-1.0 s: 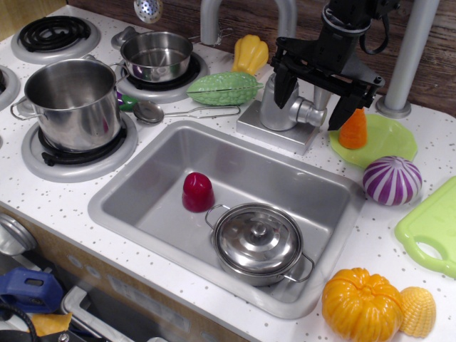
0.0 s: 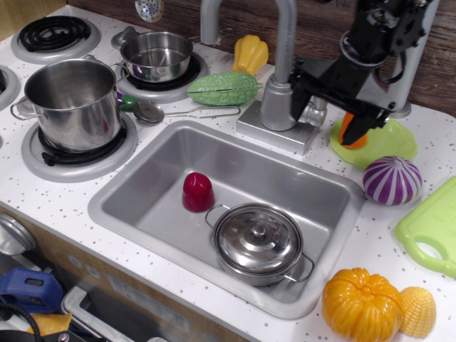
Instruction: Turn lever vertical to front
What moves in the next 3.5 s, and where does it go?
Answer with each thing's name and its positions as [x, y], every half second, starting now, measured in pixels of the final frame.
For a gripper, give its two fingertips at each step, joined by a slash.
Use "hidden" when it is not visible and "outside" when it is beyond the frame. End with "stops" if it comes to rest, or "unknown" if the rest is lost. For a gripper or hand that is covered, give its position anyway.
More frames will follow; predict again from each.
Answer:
silver faucet lever: [321, 97] [321, 97] [321, 97] [321, 97] [318, 99] [310, 113] [306, 125] [306, 128]
black gripper: [294, 120]/[344, 145] [297, 100]/[347, 124] [291, 86]/[339, 109] [302, 87]/[335, 103] [304, 93]/[331, 104] [294, 116]/[320, 127] [289, 138]/[314, 148] [286, 142]/[313, 150]

